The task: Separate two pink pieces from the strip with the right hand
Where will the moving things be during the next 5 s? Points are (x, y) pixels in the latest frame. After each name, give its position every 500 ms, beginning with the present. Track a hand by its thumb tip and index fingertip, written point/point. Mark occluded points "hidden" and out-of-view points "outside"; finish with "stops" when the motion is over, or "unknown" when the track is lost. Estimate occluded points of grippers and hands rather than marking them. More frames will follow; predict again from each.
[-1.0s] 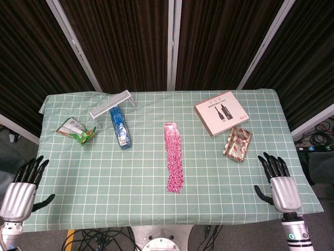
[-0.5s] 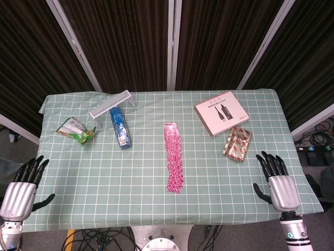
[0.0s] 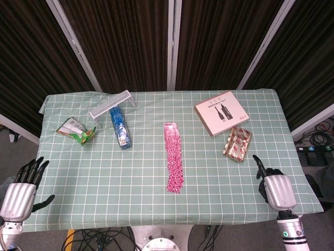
pink patterned card: (175, 184) (175, 184) (175, 184) (175, 184) (178, 183) (188, 179) (201, 171) (215, 170) (221, 170) stops
pink patterned card: (175, 181) (175, 181) (175, 181) (176, 181) (177, 181) (183, 175) (186, 166) stops
left robot hand: (54, 196)/(49, 161) (55, 196)/(50, 162) (50, 196)/(44, 161) (48, 197)/(42, 162) (48, 198)/(41, 163) (49, 198)/(43, 163) (50, 198)/(44, 163) (51, 198)/(46, 163) (51, 198)/(46, 163) (47, 197)/(40, 162) (45, 198)/(39, 162)
right robot hand: (260, 187)/(254, 155) (241, 190)/(229, 166) (207, 195)/(194, 176) (191, 193)/(181, 178) (192, 193)/(183, 179) (202, 192)/(193, 177) (215, 188)/(207, 173) (228, 186)/(222, 170) (223, 183)/(214, 166) (200, 180)/(191, 164) (197, 179)/(188, 165)

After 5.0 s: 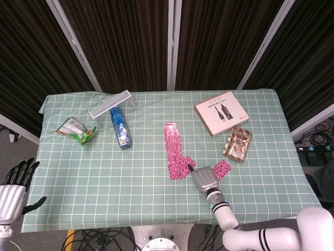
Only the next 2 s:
pink patterned card: (186, 166) (191, 169) (202, 180) (210, 190) (211, 192)
right robot hand: (197, 179)/(188, 165) (202, 183)/(194, 168) (215, 194)/(205, 179) (223, 203)/(213, 187) (223, 197)/(211, 178)

